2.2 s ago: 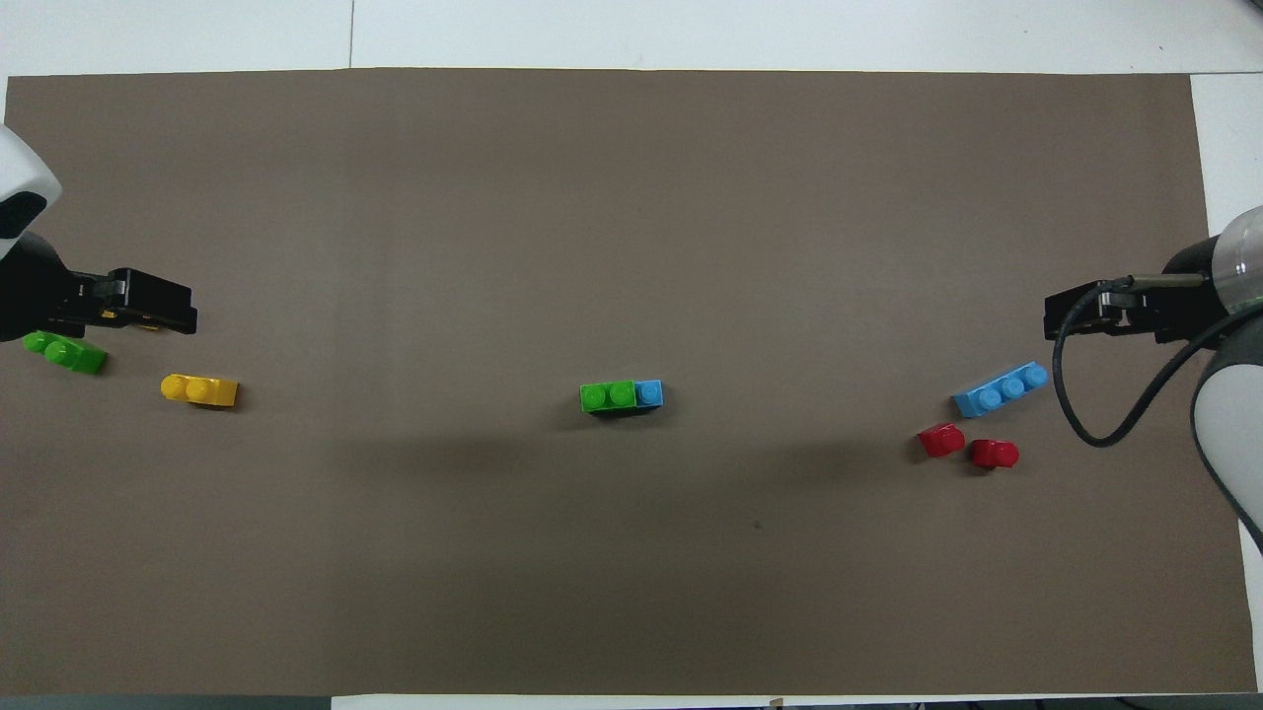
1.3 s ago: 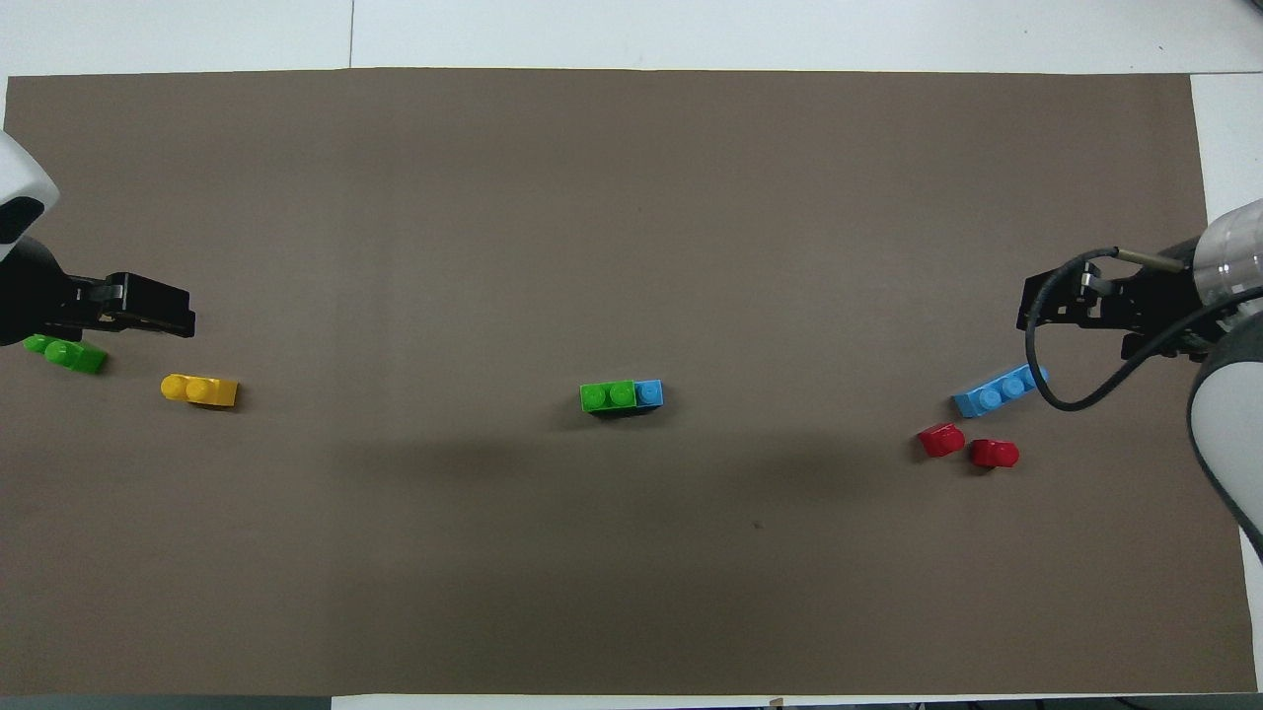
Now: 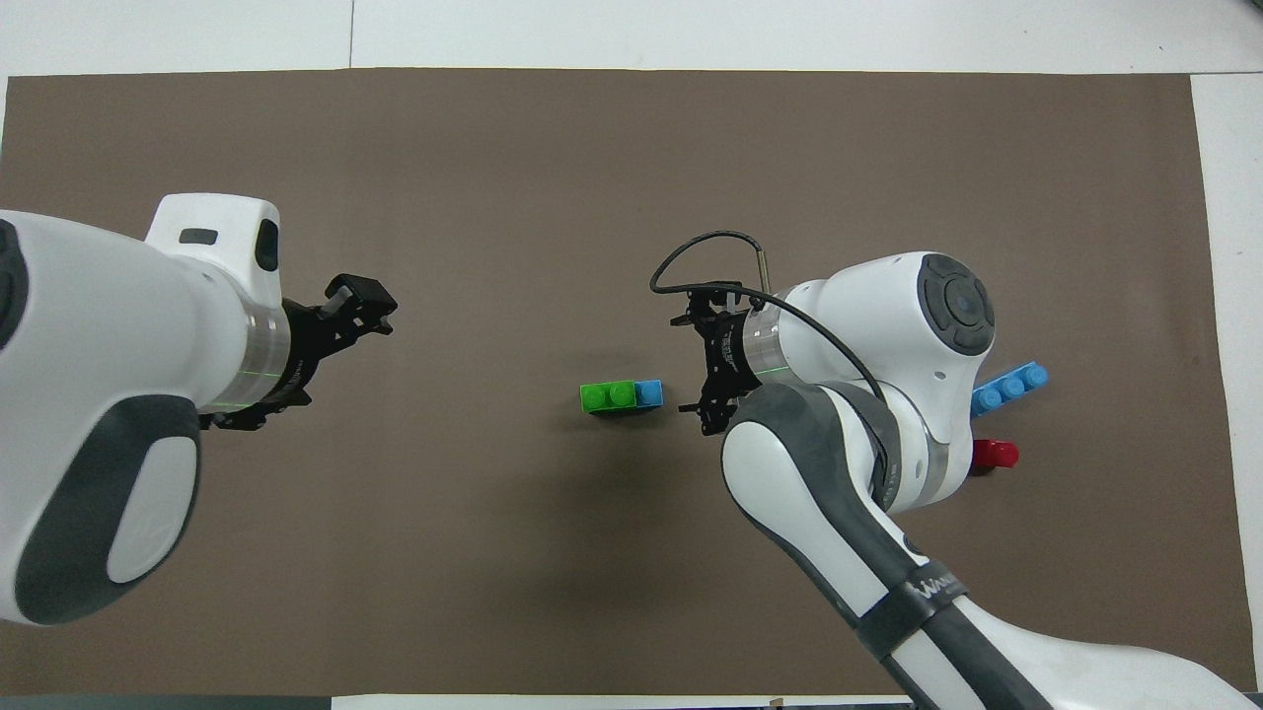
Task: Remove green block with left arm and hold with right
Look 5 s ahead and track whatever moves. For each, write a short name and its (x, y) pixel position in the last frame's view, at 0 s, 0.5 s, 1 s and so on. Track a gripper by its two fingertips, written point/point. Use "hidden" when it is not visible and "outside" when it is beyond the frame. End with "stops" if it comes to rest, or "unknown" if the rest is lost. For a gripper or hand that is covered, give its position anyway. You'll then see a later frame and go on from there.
robot's left gripper: (378, 322)/(304, 387) (480, 328)/(453, 416) (541, 340)/(538, 423) (574, 357)/(588, 435) (590, 363)/(608, 439) (598, 367)/(616, 438) (592, 364)/(609, 434) (591, 364)/(607, 427) (594, 377)/(600, 404) (594, 377)/(600, 403) (590, 367)/(596, 394)
robot's right gripper: (686, 404)/(677, 326) (679, 417)/(669, 344) (655, 416)/(651, 345) (648, 422)/(643, 352) (651, 424)/(644, 361) (644, 405)/(641, 380) (645, 404)/(643, 379) (647, 403)/(644, 377) stops

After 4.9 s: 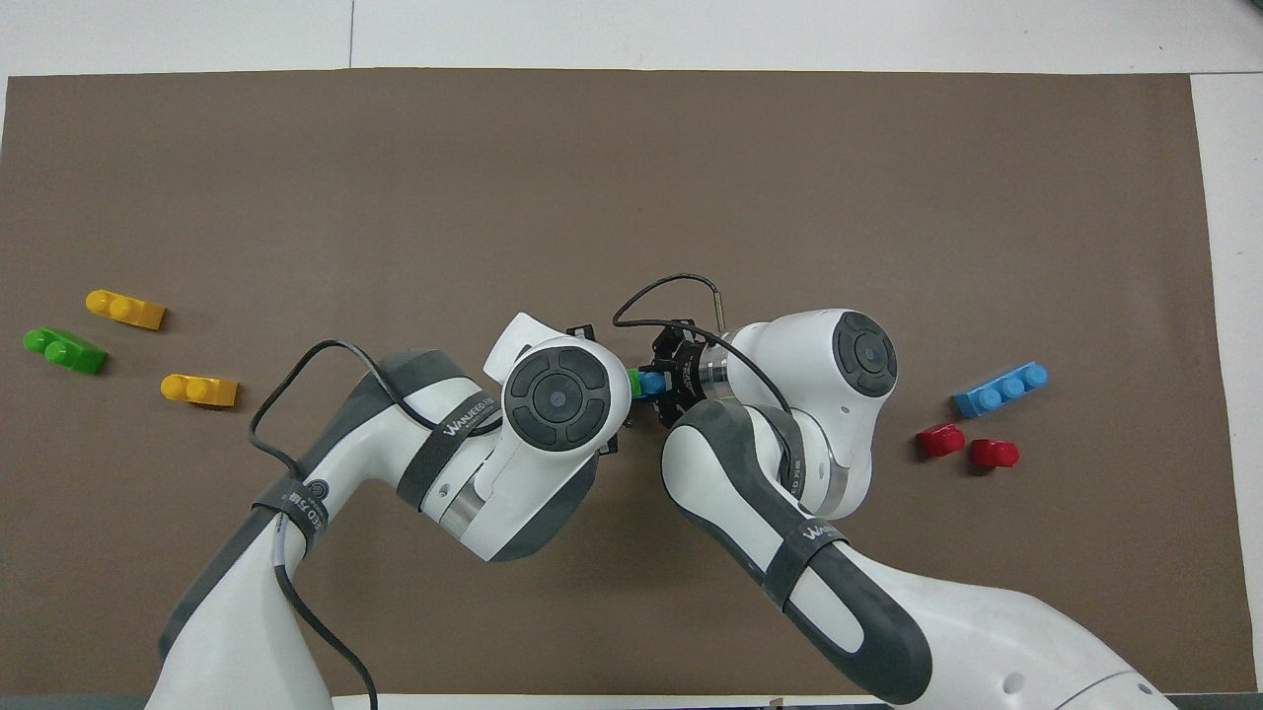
green block: (612, 385) (585, 366) (536, 338) (437, 311) (326, 298) (295, 308) (307, 312) (289, 303) (279, 299) stops
long blue block: (629, 387) (644, 369) (737, 319) (850, 306) (910, 318) (927, 330) (925, 334) stops
robot's left gripper: (593, 371)/(599, 397) (570, 355)/(577, 382) (521, 327)/(528, 355) (426, 295)/(430, 323) (304, 277)/(300, 305) (282, 289)/(270, 313) (305, 293)/(294, 316) (280, 281)/(269, 304) (273, 277)/(261, 299) (278, 252)/(244, 309) (247, 221)/(202, 281)
robot's right gripper: (648, 397)/(645, 371) (664, 381)/(662, 355) (759, 332)/(754, 305) (877, 314)/(871, 288) (926, 331)/(919, 305) (949, 338)/(942, 313) (940, 339)/(933, 315) (945, 345)/(932, 300) (998, 344)/(964, 273) (1099, 339)/(1014, 293) (1154, 330)/(1049, 323)

